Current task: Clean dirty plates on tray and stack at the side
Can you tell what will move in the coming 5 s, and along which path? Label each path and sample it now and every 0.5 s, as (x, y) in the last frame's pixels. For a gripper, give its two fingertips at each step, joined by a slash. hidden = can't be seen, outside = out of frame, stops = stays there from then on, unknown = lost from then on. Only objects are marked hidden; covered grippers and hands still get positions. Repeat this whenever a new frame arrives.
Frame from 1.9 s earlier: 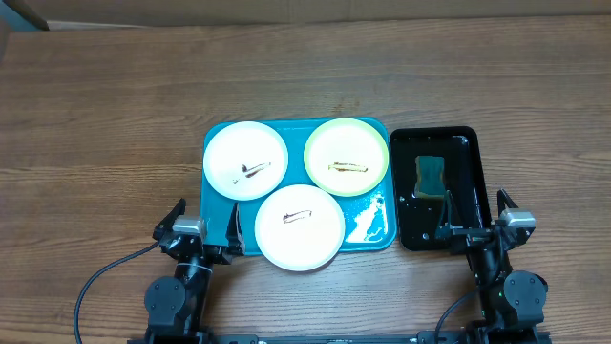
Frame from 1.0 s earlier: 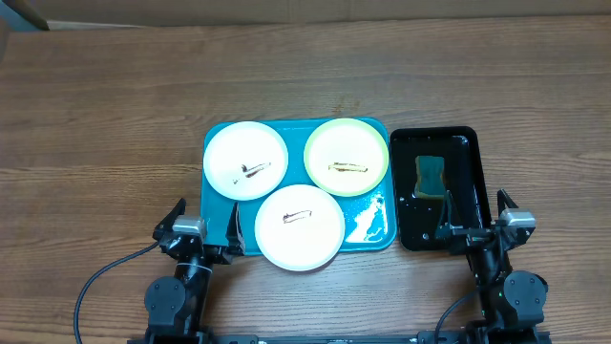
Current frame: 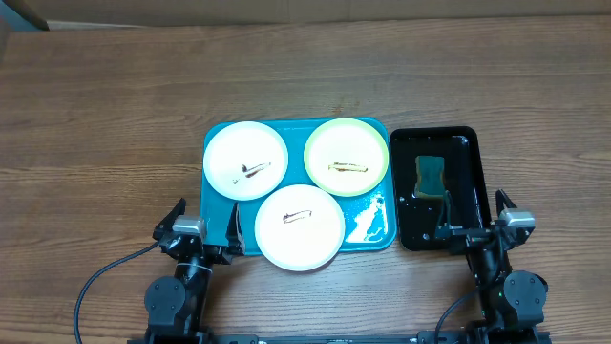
robot's left gripper: (185, 200)/(235, 204) (188, 215)/(236, 217) (182, 222)/(232, 222) (193, 226)/(240, 214) (234, 242)/(267, 237) (252, 245)/(261, 244) (260, 241)/(260, 241) stops
robot's right gripper: (446, 194)/(496, 193) (444, 200)/(491, 202) (445, 193)/(494, 201) (430, 175)/(478, 186) (428, 176)/(474, 187) (428, 176)/(474, 186) (429, 177)/(474, 187) (428, 157)/(464, 163) (420, 181)/(443, 184) (431, 190)/(432, 190) (433, 176)/(434, 176)

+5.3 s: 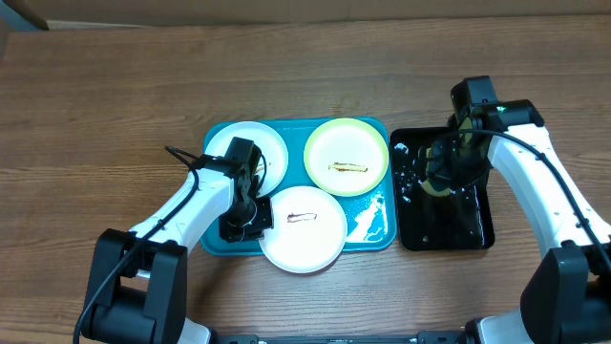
pinkish white plate: (303, 229) (303, 229) (303, 229) (303, 229) (303, 229) (303, 229) (298, 224) (280, 206) (267, 184) (270, 168) (268, 164)
green and yellow sponge: (437, 172) (394, 178) (351, 183) (298, 200) (286, 214) (311, 213) (341, 193) (391, 177) (432, 172) stops
robot's left gripper: (261, 238)/(261, 238) (261, 238)/(261, 238) (261, 237)/(261, 237) (261, 236)/(261, 236) (261, 236)/(261, 236) (261, 237)/(261, 237) (259, 234)/(259, 234) (236, 213)/(236, 213) (223, 187)/(223, 187) (239, 173)/(239, 173) (234, 168)/(234, 168)
robot's right gripper: (439, 180)/(440, 180) (430, 189)/(431, 189) (360, 192)/(361, 192) (295, 211)/(296, 211) (283, 222)/(283, 222) (314, 222)/(315, 222) (338, 213)/(339, 213) (416, 175)/(417, 175) (435, 182)/(435, 183) stops

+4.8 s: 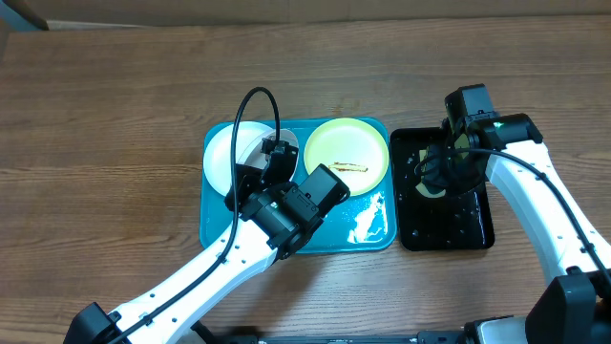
pinkish white plate: (267, 162) (269, 166) (221, 164) (151, 165) (136, 182) stops
pale blue plate: (245, 161) (245, 161) (245, 161) (245, 161) (245, 161) (245, 161) (247, 163) (255, 178) (263, 191) stops
robot's left gripper: (235, 168)/(235, 168) (235, 168)/(235, 168) (208, 169)/(208, 169) (113, 194)/(113, 194) (102, 214)/(109, 203) (150, 159)/(168, 146) (242, 166)/(243, 166) (267, 196)/(267, 196) (294, 213)/(294, 213) (242, 179)/(260, 175) (222, 187)/(239, 185)

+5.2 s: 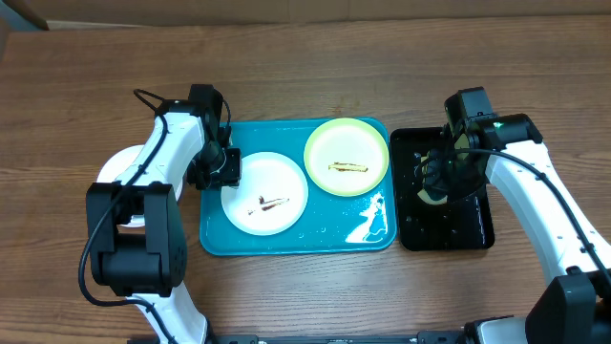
pale blue plate: (264, 193) (267, 194) (272, 197) (276, 202) (281, 206) (281, 206) (282, 205) (287, 200) (288, 200) (282, 199) (270, 197)
yellow-green plate: (346, 157) (346, 157) (347, 156) (348, 155) (348, 154) (348, 154) (348, 154) (348, 142) stops
green and yellow sponge: (433, 180) (433, 180) (423, 177) (362, 186) (274, 204) (262, 219) (268, 221) (305, 207) (322, 195) (360, 185) (416, 173)
robot's left gripper: (220, 188)/(236, 187) (222, 193)/(235, 192) (232, 202)/(232, 202) (240, 211)/(240, 211) (241, 213)/(241, 213) (241, 213)/(241, 213) (241, 213)/(242, 212) (248, 212)/(248, 211) (248, 212)/(248, 212) (245, 214)/(245, 214) (227, 202)/(227, 202)
robot's right gripper: (437, 189)/(437, 189) (437, 190)/(437, 190) (436, 190)/(437, 190) (362, 183)/(363, 183) (281, 212)/(282, 212) (269, 227)/(269, 226) (274, 230)/(275, 230) (311, 213)/(312, 213) (325, 205)/(326, 205) (345, 186)/(345, 186) (427, 180)/(427, 180)

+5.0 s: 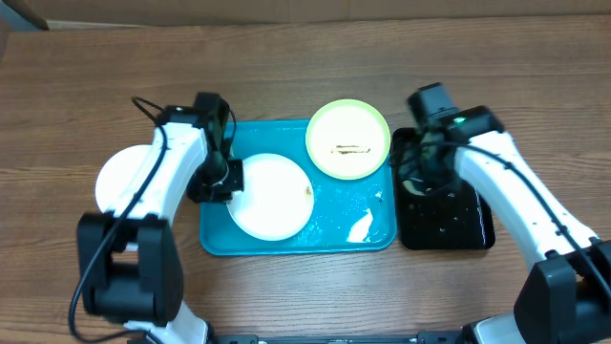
pale blue plate: (270, 197) (251, 197) (252, 201) (254, 205) (249, 209) (242, 209) (247, 193) (246, 191) (234, 187) (212, 175) (210, 162)
green and yellow sponge: (416, 173) (435, 175) (438, 178) stops
robot's left gripper: (227, 202)/(227, 202) (205, 197)/(205, 197) (214, 194)/(214, 194) (213, 202)/(213, 202) (207, 205)/(207, 205) (201, 208)/(202, 208) (200, 212)/(200, 212) (201, 207)/(201, 207) (191, 191)/(191, 191) (181, 170)/(182, 170) (186, 165)/(186, 165)
robot's right gripper: (427, 180)/(427, 180) (443, 182)/(443, 182) stops

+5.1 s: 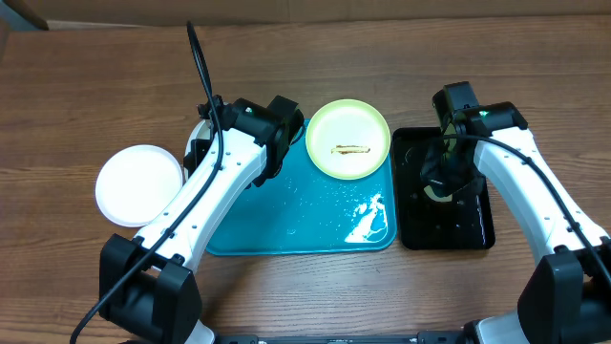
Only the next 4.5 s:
pale blue plate: (210, 160) (210, 160) (202, 153) (155, 149) (128, 174) (139, 184) stops
yellow-green plate: (347, 140) (347, 140) (347, 140) (347, 140) (347, 140) (347, 140) (347, 140) (347, 140) (347, 140) (343, 164)
robot's left gripper: (186, 165)/(186, 165) (186, 165)/(186, 165) (161, 167)/(161, 167) (121, 179)/(121, 179) (99, 206)/(99, 206) (111, 208)/(122, 190) (217, 126)/(255, 123) (282, 93)/(328, 105) (295, 126)/(325, 132) (305, 151)/(308, 152)

